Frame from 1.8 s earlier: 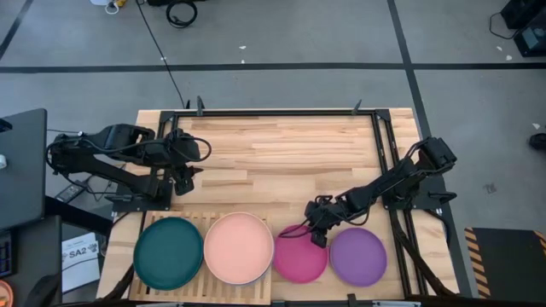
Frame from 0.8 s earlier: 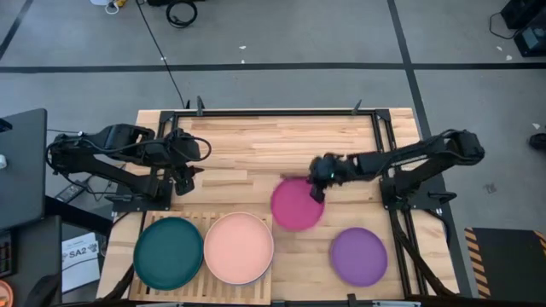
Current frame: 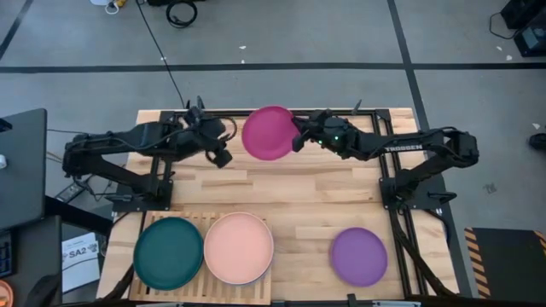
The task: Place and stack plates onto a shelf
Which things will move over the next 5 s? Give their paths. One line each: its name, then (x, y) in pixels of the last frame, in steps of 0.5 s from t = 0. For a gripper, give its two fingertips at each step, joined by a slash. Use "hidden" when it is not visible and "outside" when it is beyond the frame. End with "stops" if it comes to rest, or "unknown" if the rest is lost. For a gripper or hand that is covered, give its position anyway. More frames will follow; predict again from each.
magenta plate: (270, 133) (266, 124) (264, 125) (263, 126) (262, 127) (261, 128) (260, 129) (267, 134) (253, 188) (235, 236) (236, 247)
robot's left gripper: (223, 126)/(229, 134) (232, 118)/(239, 126) (235, 113)/(241, 120) (235, 113)/(240, 118) (238, 115)/(238, 116) (238, 117)/(239, 117) (237, 116)/(238, 117) (243, 118)/(244, 119) (237, 165)/(238, 166) (223, 206)/(223, 207) (225, 224)/(225, 225)
robot's right gripper: (293, 118)/(294, 118) (290, 113)/(290, 112) (285, 115)/(286, 115) (284, 115)/(285, 115) (283, 116)/(284, 115) (277, 123)/(283, 118) (279, 130)/(287, 119) (306, 140)/(314, 128) (314, 151)/(320, 138) (312, 155)/(317, 143) (312, 155)/(317, 143)

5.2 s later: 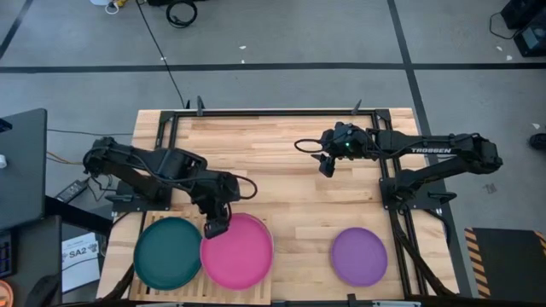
robot's left gripper: (226, 223)/(226, 224) (227, 219)/(228, 220) (228, 216)/(229, 219) (224, 215)/(225, 224) (221, 213)/(222, 222) (218, 203)/(218, 213) (227, 171)/(227, 181) (221, 151)/(220, 161) (218, 147)/(218, 158) (214, 162)/(214, 171) (204, 168)/(204, 177)
robot's right gripper: (311, 155)/(317, 143) (311, 156)/(316, 144) (311, 156)/(316, 144) (311, 156)/(316, 144) (311, 156)/(316, 144) (311, 157)/(316, 145) (310, 174)/(313, 162) (331, 211)/(332, 198) (345, 229)/(346, 216) (350, 232)/(352, 220) (356, 235)/(357, 224)

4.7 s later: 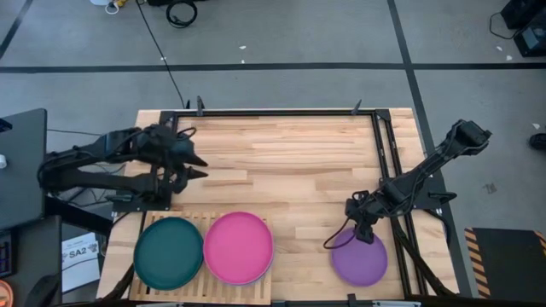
purple plate: (358, 257) (358, 257) (358, 257) (352, 253) (332, 233) (304, 191) (290, 148) (279, 121) (252, 123) (248, 124) (246, 126)
robot's left gripper: (208, 165)/(208, 174) (203, 169)/(203, 178) (204, 168)/(204, 177) (204, 168)/(204, 177) (205, 167)/(205, 176) (207, 158)/(208, 167) (212, 146)/(215, 155) (231, 138)/(235, 146) (226, 123)/(233, 130) (218, 116)/(226, 121) (217, 115)/(226, 120)
robot's right gripper: (353, 232)/(355, 220) (356, 234)/(357, 224) (357, 231)/(357, 226) (356, 228)/(356, 228) (344, 213)/(344, 213) (320, 175)/(321, 174) (316, 134)/(316, 134) (308, 115)/(308, 115) (279, 113)/(280, 113) (277, 113)/(277, 113) (271, 118)/(271, 118)

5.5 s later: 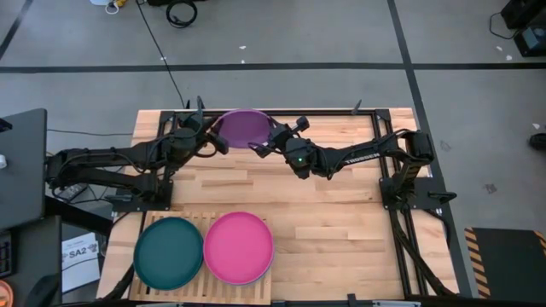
purple plate: (244, 129) (244, 130) (244, 130) (246, 130) (245, 130) (244, 138) (243, 147) (192, 208) (168, 239) (164, 246) (164, 248)
robot's left gripper: (218, 116)/(223, 119) (221, 118)/(222, 119) (222, 119)/(222, 119) (221, 118)/(222, 119) (221, 118)/(222, 119) (223, 121)/(224, 121) (223, 125)/(224, 126) (189, 177)/(189, 177) (170, 206)/(170, 207) (160, 218)/(160, 219) (161, 217)/(162, 218)
robot's right gripper: (270, 118)/(271, 118) (269, 118)/(271, 117) (268, 119)/(271, 117) (265, 121)/(273, 117) (267, 123)/(277, 118) (294, 127)/(304, 121) (303, 150)/(310, 142) (303, 154)/(309, 146) stops

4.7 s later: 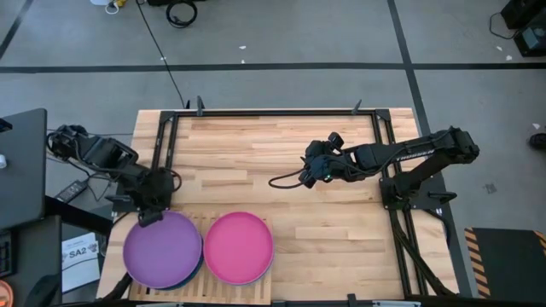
robot's left gripper: (161, 218)/(161, 219) (163, 216)/(163, 218) (164, 215)/(166, 222) (180, 209)/(179, 218) (211, 181)/(209, 194) (190, 159)/(190, 168) (195, 164)/(196, 172) (190, 160)/(190, 167) (198, 165)/(199, 172) (201, 174)/(200, 181) (213, 169)/(215, 176)
robot's right gripper: (302, 157)/(308, 149) (302, 157)/(308, 149) (301, 159)/(307, 151) (300, 160)/(306, 152) (281, 157)/(286, 148) (304, 147)/(304, 145) (326, 159)/(326, 158) (341, 158)/(341, 158) (346, 160)/(346, 160) stops

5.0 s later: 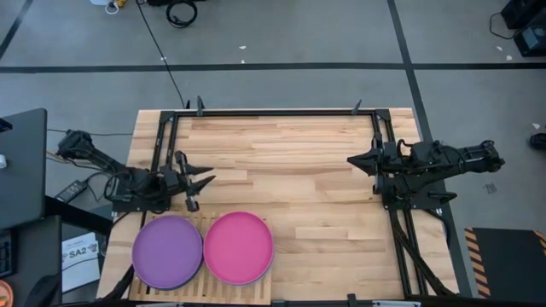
robot's left gripper: (213, 169)/(215, 176) (214, 180)/(214, 187) (208, 182)/(208, 189) (204, 183)/(203, 190) (204, 184)/(203, 191) (204, 184)/(203, 191) (204, 184)/(203, 191) (204, 184)/(203, 191) (204, 172)/(205, 178) (204, 159)/(205, 165) (211, 166)/(211, 172)
robot's right gripper: (346, 160)/(346, 160) (346, 161)/(346, 161) (346, 161)/(346, 161) (347, 164)/(347, 163) (345, 170)/(345, 170) stops

